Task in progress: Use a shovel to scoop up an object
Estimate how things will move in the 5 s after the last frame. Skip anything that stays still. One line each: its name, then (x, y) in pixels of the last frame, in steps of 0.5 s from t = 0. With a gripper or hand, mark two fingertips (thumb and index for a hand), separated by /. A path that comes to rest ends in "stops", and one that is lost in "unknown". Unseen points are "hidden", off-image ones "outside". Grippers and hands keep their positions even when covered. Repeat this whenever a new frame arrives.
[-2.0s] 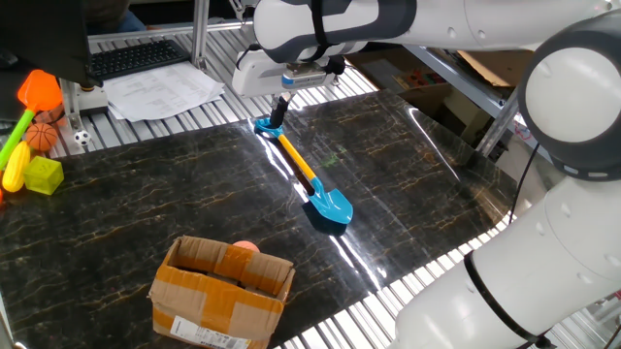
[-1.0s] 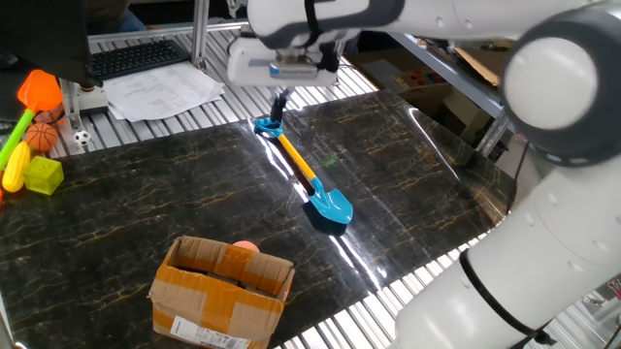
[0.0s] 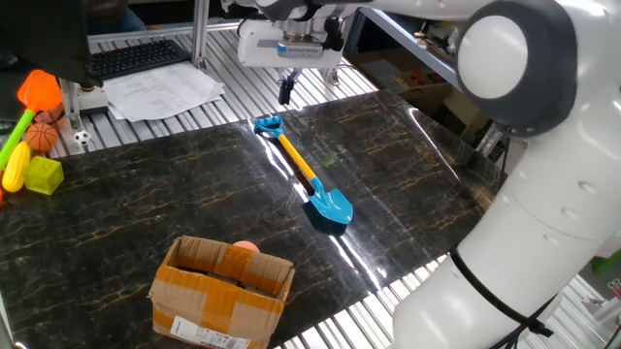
robot gripper: (281, 103)/(286, 104) (281, 102)/(286, 103) (281, 102)/(286, 103) (281, 102)/(285, 103) (281, 102)/(286, 103) (284, 103)/(289, 104) (287, 110)/(292, 111) (288, 121)/(293, 122) (290, 129)/(295, 130) stops

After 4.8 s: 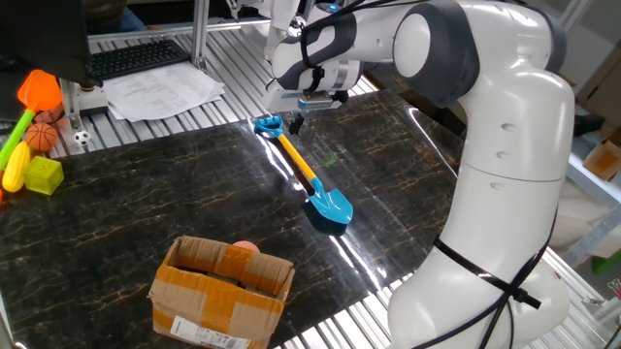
robot gripper: (291, 133)/(296, 134) (291, 133)/(296, 134) (291, 133)/(296, 134) (291, 133)/(296, 134) (291, 134)/(296, 135) (290, 134)/(298, 134) (282, 135)/(307, 133) (278, 136)/(311, 133) (277, 136)/(310, 132) (279, 135)/(307, 131) (285, 134)/(302, 131)
human hand on the left: outside (243, 173)/(264, 185) (307, 193)/(327, 201) (306, 194)/(324, 201) stops

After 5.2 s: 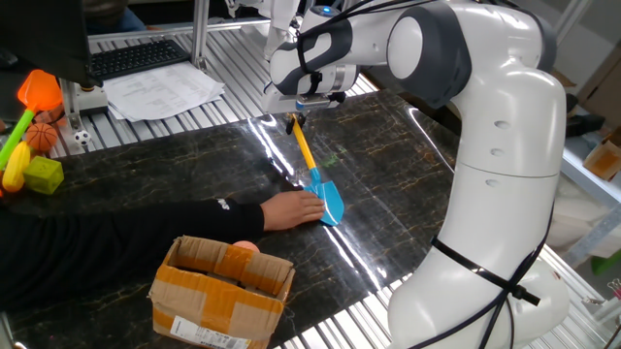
blue and yellow toy shovel: (310, 162) (309, 163) (307, 163) (301, 163) (291, 165) (280, 167) (276, 172) (272, 178) stops
robot gripper: (288, 133)/(300, 131) (288, 133)/(300, 131) (288, 133)/(300, 131) (289, 131)/(301, 131) (284, 134)/(296, 135) (279, 136)/(290, 139) (277, 142)/(288, 145) (275, 146)/(286, 149) stops
human hand on the left: (303, 193)/(319, 198) (296, 189)/(313, 191) (218, 185)/(240, 188) (74, 207)/(90, 212) (60, 226)/(75, 229) (46, 244)/(59, 245) (43, 247)/(57, 248) (60, 244)/(79, 247) (131, 298)/(163, 323) (159, 279)/(191, 327) (162, 270)/(195, 320)

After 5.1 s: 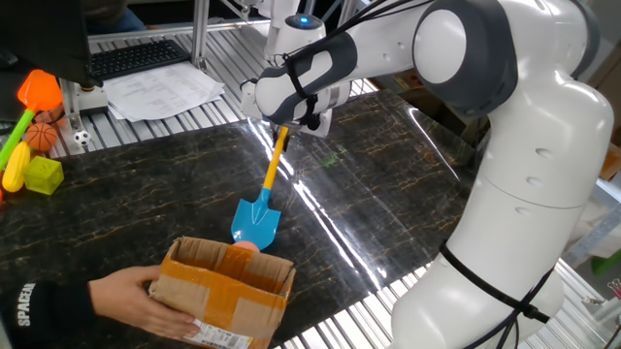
blue and yellow toy shovel: (270, 181) (274, 182) (274, 183) (270, 184) (262, 188) (264, 197) (264, 202) (262, 206) (263, 206) (265, 203) (265, 200)
pink ball: (245, 255) (244, 255) (244, 255) (244, 256) (244, 256) (245, 258) (245, 259) (247, 258) (252, 259) (258, 260) (258, 259)
robot gripper: (275, 147)/(285, 151) (274, 147)/(284, 150) (274, 148)/(284, 151) (274, 151)/(284, 155) (273, 154)/(283, 159) (270, 162)/(281, 166) (268, 167)/(279, 171) (267, 170)/(278, 174) stops

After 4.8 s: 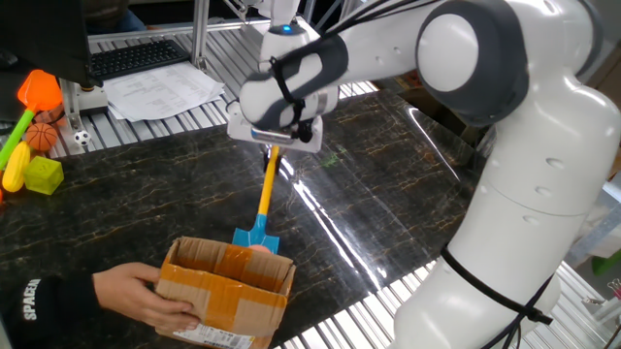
blue and yellow toy shovel: (265, 203) (264, 197) (264, 195) (265, 198) (265, 198) (266, 197) (266, 194) (267, 188) (268, 182) (270, 181) (275, 187)
pink ball: (258, 260) (257, 257) (257, 256) (259, 257) (261, 255) (264, 251) (267, 245) (269, 234) (271, 224) (276, 221) (285, 229)
robot gripper: (265, 172)/(277, 174) (262, 168)/(274, 170) (261, 166)/(273, 167) (261, 169)/(273, 171) (261, 169)/(273, 171) (261, 169)/(273, 170) (261, 166)/(273, 167) (262, 159)/(274, 160) (263, 152)/(275, 153) (265, 151)/(276, 151) (266, 159)/(278, 158)
human hand on the left: (162, 275)/(193, 307) (162, 275)/(193, 307) (212, 230)/(239, 215) (248, 242)/(270, 235) (255, 242)/(276, 234) (254, 239)/(274, 225) (224, 240)/(243, 223) (150, 245)/(167, 233) (76, 250)/(90, 243) (31, 253)/(43, 250) (28, 255)/(39, 251)

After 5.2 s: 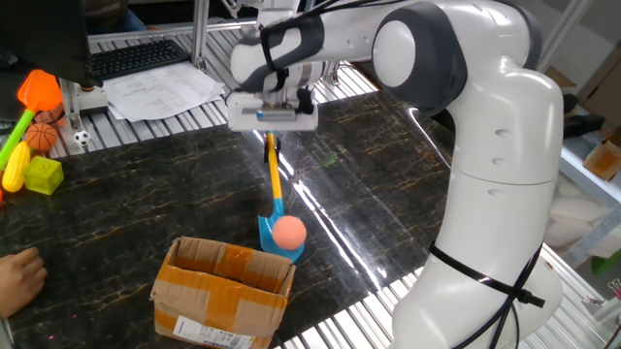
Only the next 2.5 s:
blue and yellow toy shovel: (277, 190) (281, 198) (284, 204) stops
pink ball: (289, 233) (299, 238) (307, 243) stops
robot gripper: (267, 162)/(278, 161) (266, 169)/(278, 167) (266, 176)/(278, 173) (264, 178)/(280, 175) (256, 180)/(288, 175) (253, 180)/(290, 175)
human hand on the right: outside outside outside outside (98, 19)/(103, 28) (133, 22)/(145, 30)

